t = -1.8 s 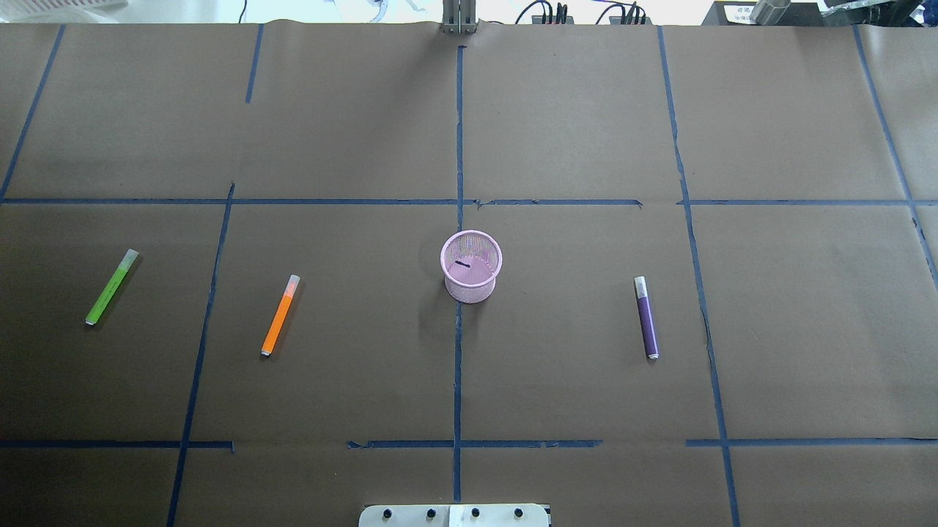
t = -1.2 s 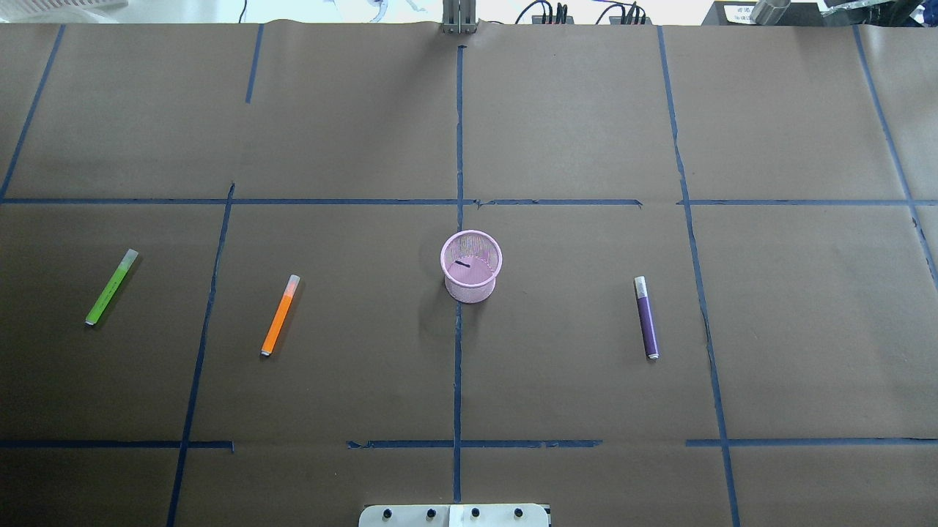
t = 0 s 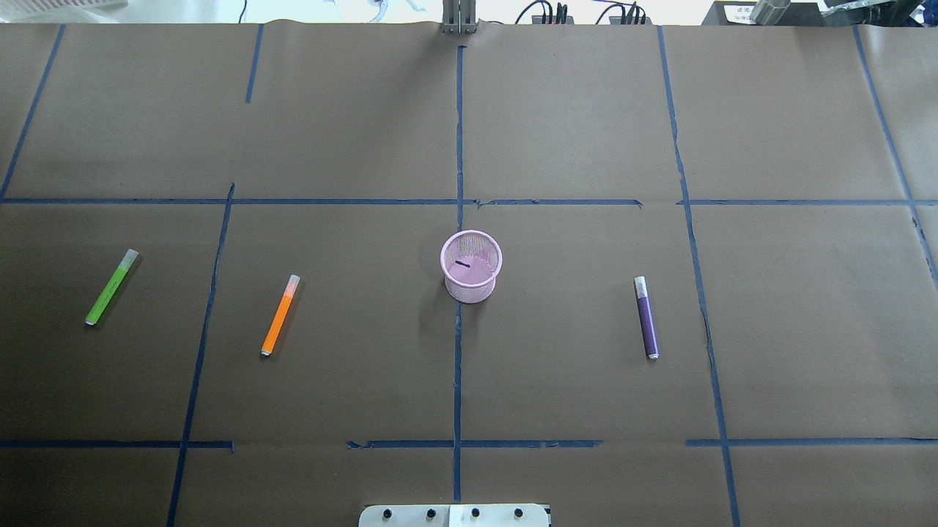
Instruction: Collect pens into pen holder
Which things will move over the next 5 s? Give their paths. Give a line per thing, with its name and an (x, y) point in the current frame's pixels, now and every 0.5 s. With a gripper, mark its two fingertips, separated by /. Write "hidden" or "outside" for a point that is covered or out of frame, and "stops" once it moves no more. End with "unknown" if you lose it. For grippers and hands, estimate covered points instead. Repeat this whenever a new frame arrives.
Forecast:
green pen: (111, 287) (111, 287) (111, 287) (111, 287) (111, 287) (111, 287) (111, 287) (111, 287) (111, 287) (112, 286) (125, 273)
robot's left gripper: outside outside outside/(7, 274) (51, 267)/(90, 290) (81, 250)/(121, 269) (90, 250)/(128, 269) (100, 257)/(131, 275) (101, 261)/(131, 278) (104, 267)/(132, 283) (112, 274)/(125, 281) (128, 264)/(135, 269)

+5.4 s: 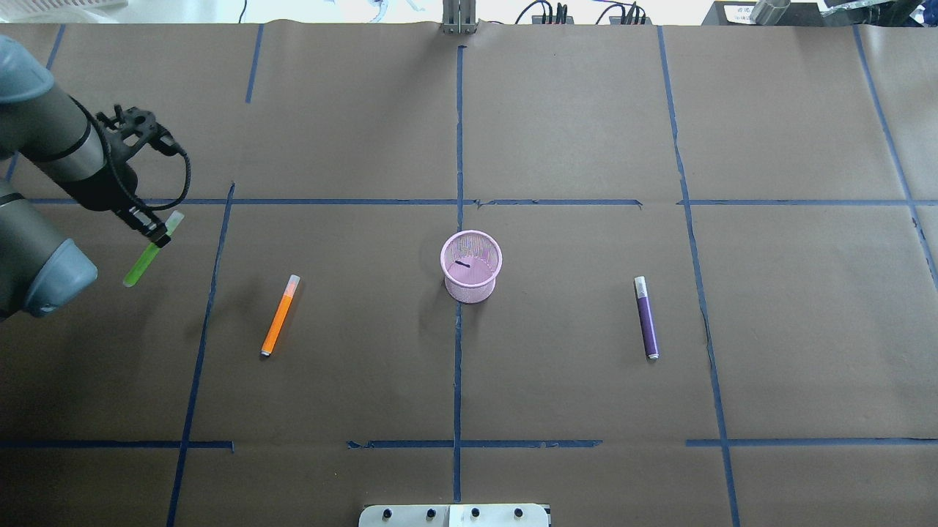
green pen: (152, 249) (214, 191) (280, 164) (359, 167) (429, 187) (464, 225) (469, 245) (472, 250) (474, 255) stops
robot's left gripper: (160, 238)/(166, 243) (219, 180)/(226, 186) (281, 152)/(289, 158) (358, 155)/(367, 160) (432, 174)/(443, 177) (459, 208)/(470, 212) (466, 219)/(477, 222) (459, 218)/(500, 229) (442, 194)/(502, 206) (391, 173)/(447, 182) (363, 179)/(417, 187)

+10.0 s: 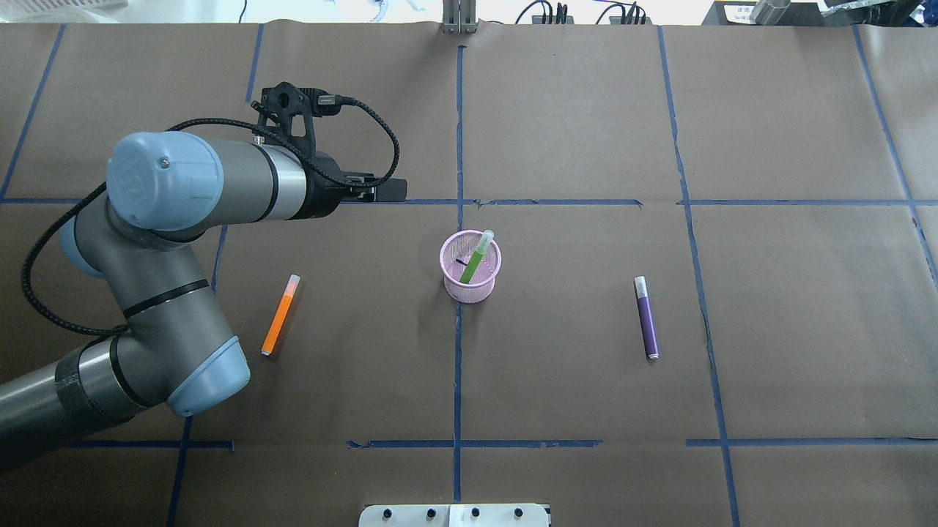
yellow pen: hidden (888, 161) (692, 141) (546, 173) (478, 201) (465, 223) (466, 250) (473, 259) stops
robot's left gripper: (349, 184)/(403, 189) (347, 185)/(401, 191) (333, 186)/(387, 192) (307, 184)/(359, 188) (289, 177)/(341, 180) (288, 177)/(340, 180) (288, 180)/(340, 182) (287, 185)/(338, 188) (275, 208)/(327, 214) (257, 252)/(308, 264) (263, 292)/(312, 306)
robot's right gripper: outside (877, 160)/(887, 158) (683, 140)/(694, 140) (531, 172)/(543, 172) (466, 195)/(479, 194) (462, 212)/(474, 210) (459, 217)/(481, 213) (439, 214)/(503, 204) (505, 187)/(565, 183) (593, 162)/(653, 167) (615, 162)/(674, 170)

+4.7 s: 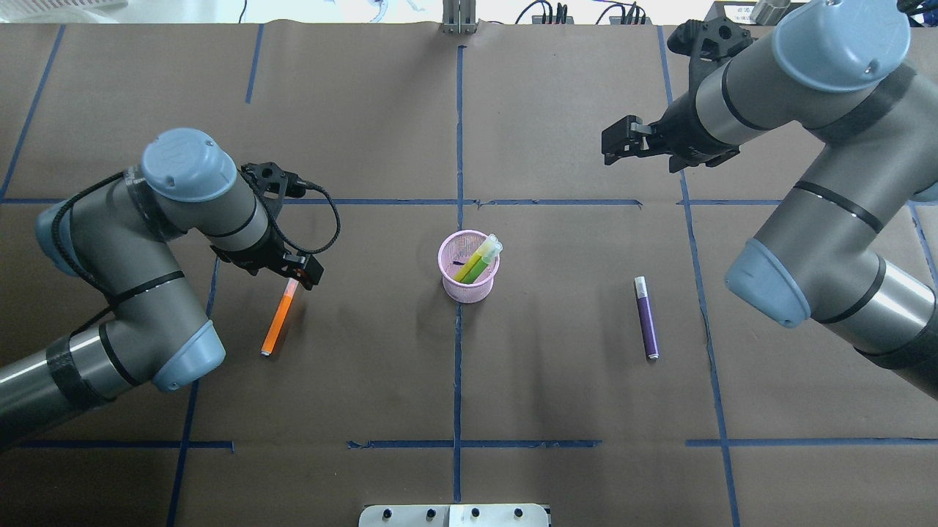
orange pen: (280, 315) (280, 314) (281, 313) (293, 295) (329, 242) (364, 189) (395, 202) (427, 217) (450, 230) (457, 240) (464, 251)
robot's left gripper: (260, 270)/(310, 284) (262, 299)/(309, 312) (271, 307)/(297, 315) (282, 304)/(291, 306) (313, 254)/(323, 257) (363, 187)/(373, 189) (416, 208)/(427, 208) (438, 214)/(449, 214) (445, 222)/(456, 222) (451, 225)/(466, 225) (427, 218)/(487, 220)
robot's right gripper: (607, 160)/(667, 166) (616, 163)/(675, 171) (617, 164)/(676, 171) (617, 164)/(676, 172) (621, 160)/(680, 168) (628, 152)/(687, 159) (626, 153)/(685, 159) (622, 159)/(681, 164) (621, 164)/(681, 169) (621, 166)/(680, 171) (615, 180)/(673, 184)

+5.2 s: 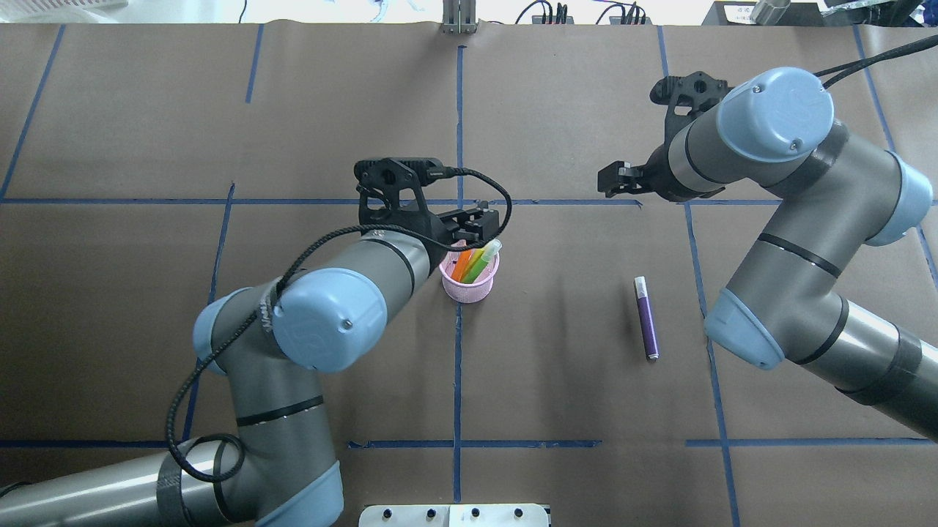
purple pen: (646, 318) (646, 318) (646, 318) (646, 318) (646, 318) (646, 318) (646, 318) (646, 316) (634, 295) (585, 243) (544, 211)
robot's left gripper: (421, 206)/(482, 208) (388, 188)/(447, 193) (376, 193)/(435, 197) (375, 196)/(433, 201) (374, 197)/(433, 201) (374, 197)/(432, 201) (374, 196)/(432, 200) (374, 196)/(432, 201) (374, 196)/(433, 200) (356, 203)/(413, 208) (328, 207)/(382, 216)
robot's right gripper: (609, 194)/(667, 197) (613, 240)/(669, 243) (623, 273)/(674, 273) (625, 295)/(665, 295) (630, 301)/(661, 301) (629, 308)/(658, 307) (630, 311)/(658, 311) (638, 311)/(648, 311) (626, 290)/(636, 289) (577, 227)/(588, 227) (522, 206)/(533, 205)

